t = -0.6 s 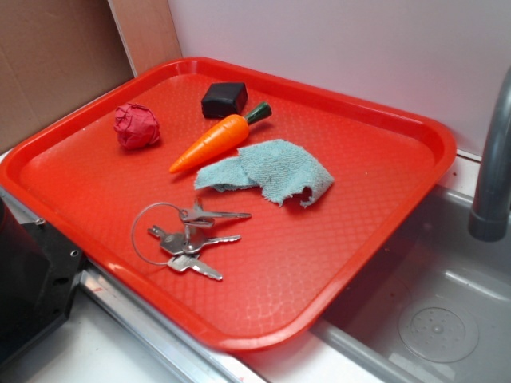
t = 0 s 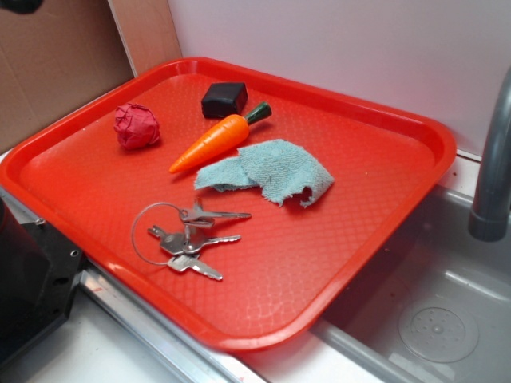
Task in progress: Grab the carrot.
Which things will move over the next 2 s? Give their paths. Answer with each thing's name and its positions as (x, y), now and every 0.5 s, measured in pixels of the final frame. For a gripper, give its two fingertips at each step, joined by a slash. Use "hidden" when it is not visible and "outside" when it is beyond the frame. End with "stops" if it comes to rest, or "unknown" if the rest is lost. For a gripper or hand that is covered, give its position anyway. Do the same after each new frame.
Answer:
robot's right gripper: outside/(31, 5) (65, 31)/(114, 38) (152, 82)/(202, 88) (197, 117)/(245, 129) (218, 137)/(259, 149)

